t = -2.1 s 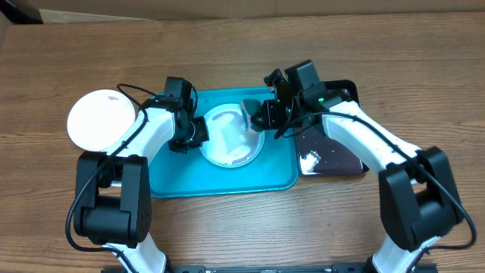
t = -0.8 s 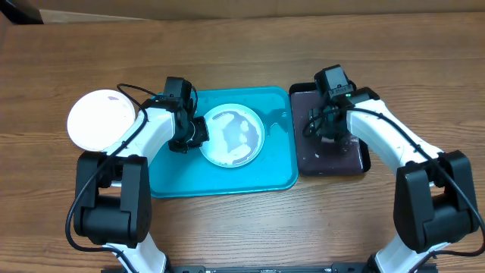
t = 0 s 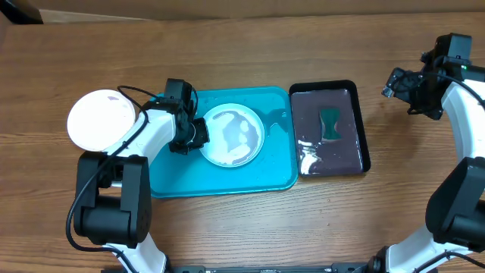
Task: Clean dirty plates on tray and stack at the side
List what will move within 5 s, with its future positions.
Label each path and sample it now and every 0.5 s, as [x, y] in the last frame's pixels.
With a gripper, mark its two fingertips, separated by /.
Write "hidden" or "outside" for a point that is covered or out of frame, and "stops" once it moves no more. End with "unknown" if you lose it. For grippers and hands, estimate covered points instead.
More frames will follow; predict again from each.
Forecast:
light blue plate: [232, 135] [231, 120] [233, 97] [272, 93] [306, 87] [328, 85] [330, 85] [336, 87] stops
robot's left gripper: [199, 144]/[201, 143] [200, 140]/[200, 140] [200, 100]/[200, 100] [240, 90]/[240, 90] [271, 80]/[271, 80] [305, 79]/[305, 79] [308, 75]/[308, 75] [309, 75]/[309, 75] [318, 84]/[318, 84] stops

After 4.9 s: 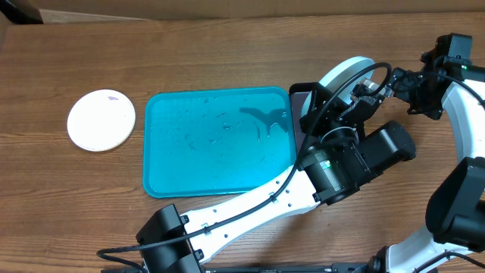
light blue plate: [338, 90] [338, 90] [339, 91] [341, 92] [335, 88] [255, 79] [104, 89] [102, 103] [101, 116] stops
robot's left gripper: [315, 85]/[316, 85] [315, 85]/[316, 85] [316, 85]/[316, 85] [319, 87]/[320, 87] [304, 79]/[304, 79] [211, 78]/[211, 78] [77, 112]/[77, 111] [71, 141]/[74, 137] [107, 126]/[124, 103] [166, 121]/[195, 107] [178, 122]/[210, 112]

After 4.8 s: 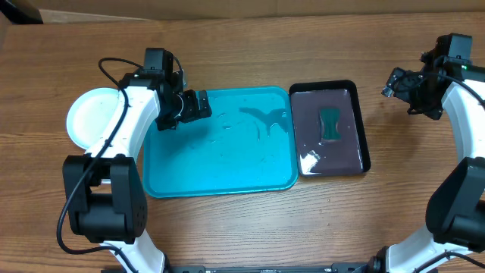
robot's right gripper: [384, 91]/[418, 106] [384, 91]/[418, 106] [384, 67]/[424, 79] [360, 90]/[412, 82] [388, 141]/[446, 123] [362, 155]/[410, 139] [343, 157]/[383, 147] [340, 160]/[379, 151] stops

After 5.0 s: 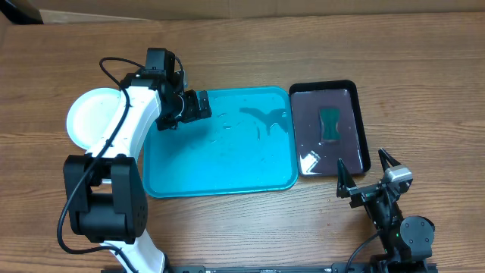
robot's left gripper: [178, 121]/[210, 112] [177, 115]/[210, 106] [156, 93]/[196, 86] [131, 139]/[172, 132] [112, 138]/[160, 146] [124, 148]/[162, 148] [145, 160]/[184, 160] stops

